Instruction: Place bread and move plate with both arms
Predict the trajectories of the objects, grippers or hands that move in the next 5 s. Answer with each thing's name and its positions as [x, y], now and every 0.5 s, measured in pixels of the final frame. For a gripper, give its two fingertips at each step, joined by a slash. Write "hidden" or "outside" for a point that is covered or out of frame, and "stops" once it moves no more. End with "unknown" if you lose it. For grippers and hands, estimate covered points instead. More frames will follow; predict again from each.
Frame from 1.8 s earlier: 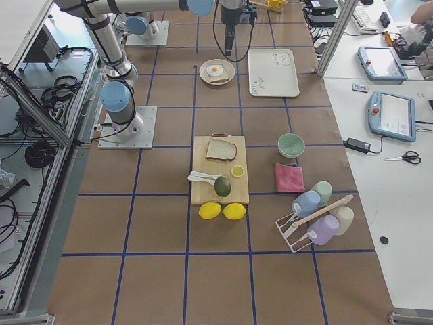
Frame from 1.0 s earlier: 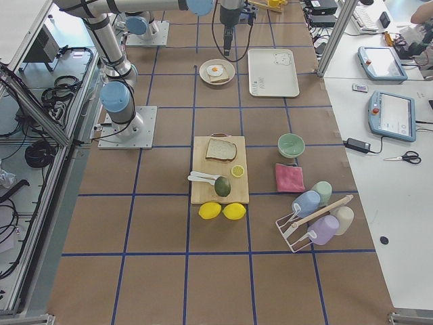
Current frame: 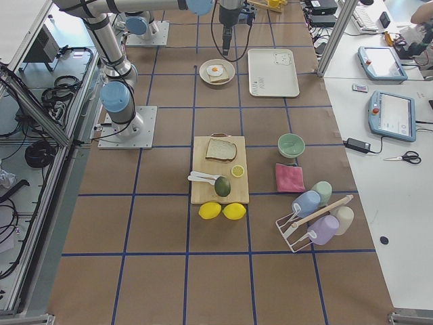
robot's right gripper: [227, 42]/[225, 55] [227, 42]/[225, 55] [226, 42]/[224, 56] [226, 42]/[224, 55] [226, 43]/[225, 56] [226, 45]/[225, 59] [234, 69]/[231, 83] [238, 105]/[235, 118] [235, 128]/[232, 137] [235, 136]/[231, 145] [234, 138]/[230, 146]

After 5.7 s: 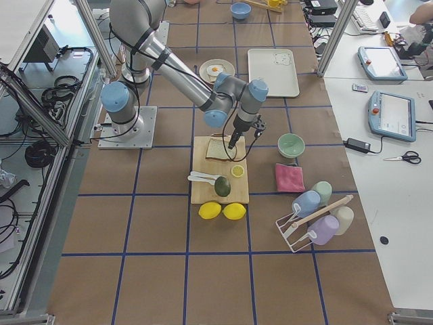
bread slice: [221, 150] [221, 150] [221, 149] [224, 137] [225, 121] [221, 83] [214, 65] [213, 62] [215, 65] [217, 66] [219, 68]
robot's right gripper: [233, 143]/[229, 149] [232, 144]/[229, 148] [231, 145]/[231, 146] [233, 137]/[232, 138] [234, 107]/[234, 108] [231, 72]/[230, 72] [221, 53]/[220, 53] [219, 51]/[218, 52] [221, 54]/[221, 54] [226, 55]/[225, 56] [230, 54]/[227, 57]

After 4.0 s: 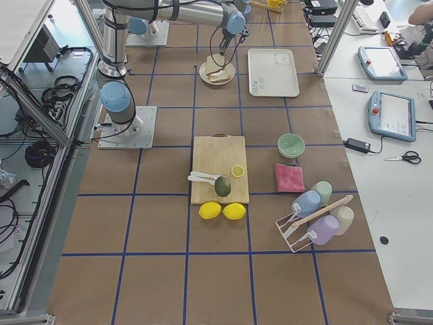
robot's left gripper: outside outside outside outside outside outside outside outside outside [234, 10]/[235, 18] [226, 39]/[225, 47]
robot's right gripper: [221, 54]/[221, 55] [226, 55]/[226, 56] [230, 54]/[227, 57] [237, 46]/[231, 57] [236, 41]/[231, 52] [231, 37]/[230, 49] [232, 40]/[232, 53] [231, 41]/[231, 54] [231, 43]/[231, 56] [233, 48]/[234, 61] [233, 48]/[234, 61]

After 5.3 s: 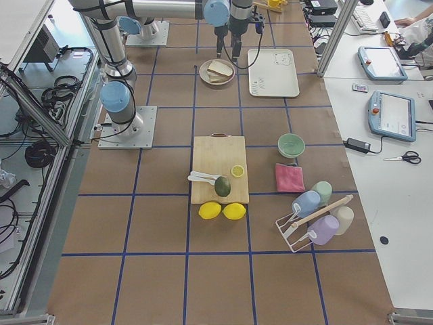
bread slice: [220, 68] [220, 69] [221, 69] [222, 68] [228, 65] [245, 62] [264, 58] [276, 58] [277, 62] stops
round cream plate with toast and egg: [217, 72] [217, 72] [217, 72] [218, 70] [224, 68] [242, 65] [261, 61] [274, 61] [274, 65] stops
robot's left gripper: [221, 49]/[220, 57] [220, 56]/[219, 63] [221, 60]/[220, 63] [222, 59]/[222, 60] [227, 55]/[227, 55] [237, 49]/[237, 49] [256, 44]/[257, 44] [271, 50]/[271, 50] [271, 55]/[271, 55] [270, 44]/[273, 49] [255, 18]/[258, 24]

